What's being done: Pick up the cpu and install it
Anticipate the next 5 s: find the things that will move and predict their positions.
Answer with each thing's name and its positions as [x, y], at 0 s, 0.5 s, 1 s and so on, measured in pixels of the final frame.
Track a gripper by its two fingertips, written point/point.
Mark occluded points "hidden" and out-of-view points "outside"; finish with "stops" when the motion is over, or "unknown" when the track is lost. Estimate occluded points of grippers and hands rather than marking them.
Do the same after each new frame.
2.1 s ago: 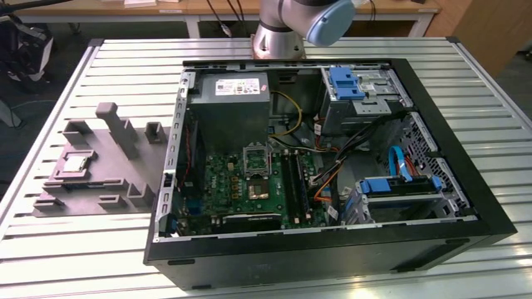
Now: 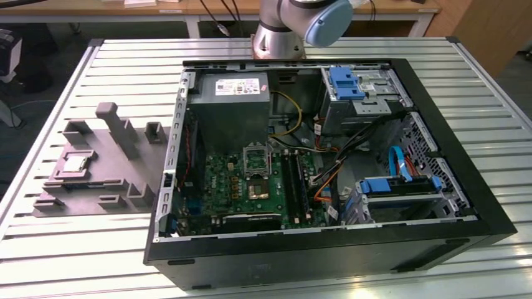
gripper: [19, 102]/[19, 102] [16, 102]/[16, 102] [16, 102]/[16, 102] [16, 102]/[16, 102] [23, 102]/[10, 103] [28, 102]/[3, 102] [30, 101]/[2, 102] [32, 102]/[4, 104] [34, 104]/[5, 106] [36, 108]/[7, 109] [38, 110]/[9, 113]

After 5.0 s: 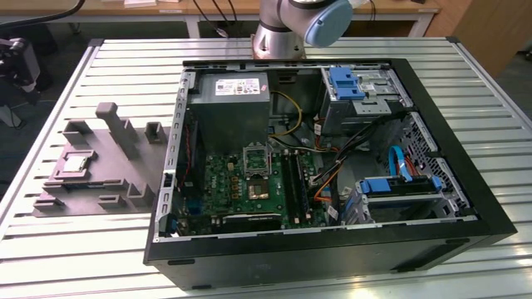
gripper: [38, 110]/[9, 113] [38, 110]/[9, 113] [39, 111]/[10, 114] [39, 111]/[10, 114] [41, 111]/[7, 114] [41, 111]/[7, 114] [43, 113]/[10, 116] [45, 116]/[12, 119] [47, 117]/[14, 120] stops

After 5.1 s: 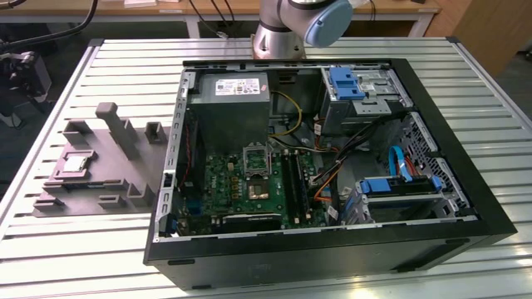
gripper: [49, 119]/[16, 122] [49, 119]/[16, 122] [49, 119]/[16, 123] [50, 120]/[17, 123] [53, 124]/[21, 127] [56, 128]/[25, 130] [58, 130]/[27, 132] [58, 130]/[27, 132] [58, 130]/[27, 132] [58, 131]/[28, 133] [61, 134]/[31, 136]

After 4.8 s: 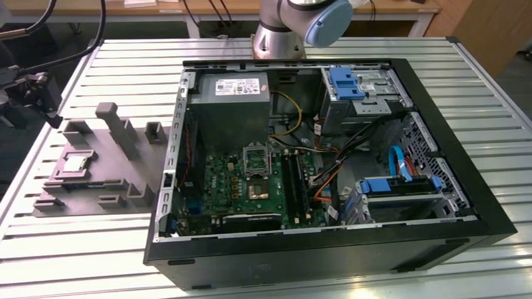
gripper: [60, 133]/[30, 135] [63, 136]/[33, 138] [65, 142]/[36, 144] [70, 145]/[41, 147] [72, 147]/[43, 148] [72, 147]/[43, 148] [72, 148]/[43, 149] [74, 150]/[46, 152] [77, 154]/[49, 156] [79, 158]/[51, 160] [81, 161]/[54, 163]

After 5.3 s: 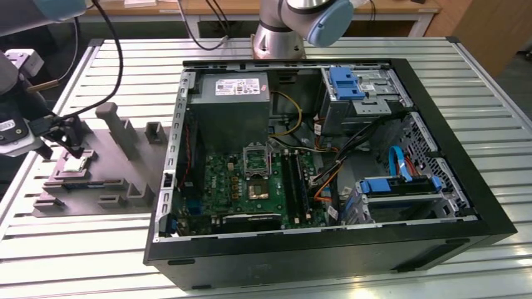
gripper: [83, 163]/[56, 164] [85, 165]/[58, 167] [86, 166]/[59, 168] [86, 166]/[59, 168] [87, 167]/[60, 168] [88, 168]/[62, 169] [89, 169]/[63, 170] [91, 170]/[65, 171] stops

